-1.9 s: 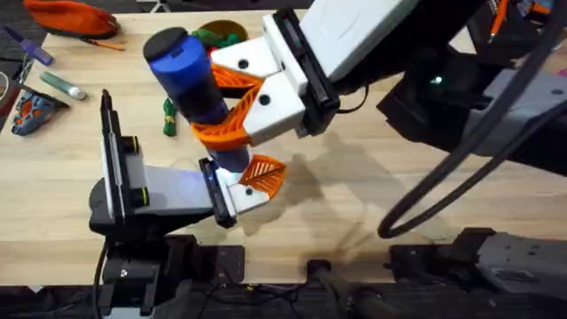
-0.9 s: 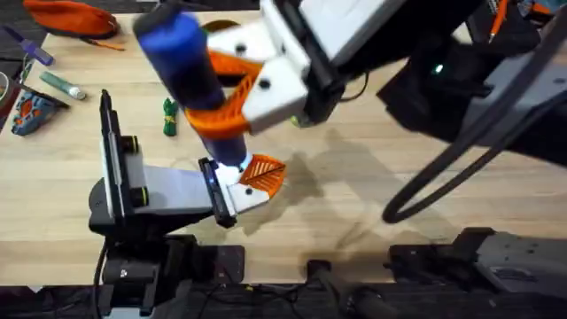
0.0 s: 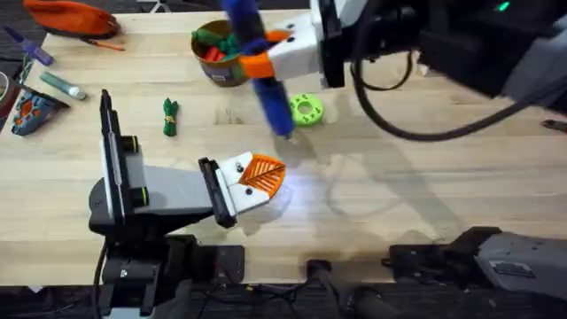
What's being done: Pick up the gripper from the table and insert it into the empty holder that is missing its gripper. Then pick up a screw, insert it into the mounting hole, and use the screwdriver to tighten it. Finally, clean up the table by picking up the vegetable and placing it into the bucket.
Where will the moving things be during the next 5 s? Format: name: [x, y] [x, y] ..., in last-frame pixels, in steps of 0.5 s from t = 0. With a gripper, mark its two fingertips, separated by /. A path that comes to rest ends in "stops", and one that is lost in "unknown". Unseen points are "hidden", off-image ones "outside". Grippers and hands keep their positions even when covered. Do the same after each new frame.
blue electric screwdriver: [260, 60] [336, 50] [358, 83] [376, 108] stops
left gripper: [285, 165]/[285, 168] [285, 165]/[285, 168] [285, 165]/[285, 168] [285, 165]/[285, 168] [285, 165]/[285, 168] [285, 165]/[285, 168] [285, 165]/[285, 168] [285, 165]/[285, 168] [285, 165]/[285, 168] [272, 140]/[297, 190] [250, 130]/[285, 168]
right gripper: [240, 60]/[246, 38] [318, 58]/[332, 30] [344, 92]/[350, 69] [365, 121]/[364, 98] [362, 130]/[361, 90] [361, 128]/[360, 81] [376, 117]/[400, 76] [391, 105]/[441, 71] [406, 94]/[481, 66] [394, 105]/[462, 84] [394, 97]/[463, 77]

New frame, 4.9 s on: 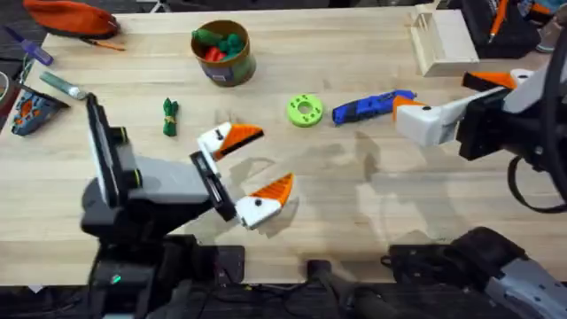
green toy asparagus bundle: [170, 117] [170, 117] [170, 117] [170, 117] [170, 117] [170, 117] [170, 117] [173, 117] [173, 120] [134, 77] [171, 24]
left gripper: [263, 132]/[292, 173] [197, 123]/[253, 149] [169, 114]/[227, 127] [142, 105]/[200, 105] [122, 113]/[175, 106] [144, 113]/[187, 111] [154, 122]/[193, 121] [167, 121]/[181, 121] [168, 122]/[180, 124] [129, 82]/[141, 84] [165, 27]/[178, 27]

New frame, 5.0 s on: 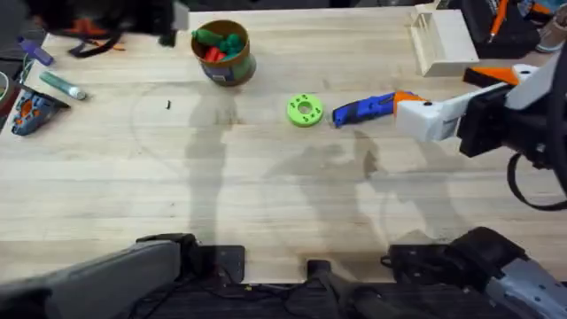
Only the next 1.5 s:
green toy asparagus bundle: [171, 24] [187, 30] [203, 35] [220, 41]
left gripper: [165, 27]/[178, 27] [181, 30]/[194, 30] [197, 33]/[210, 33] [214, 35]/[226, 35]

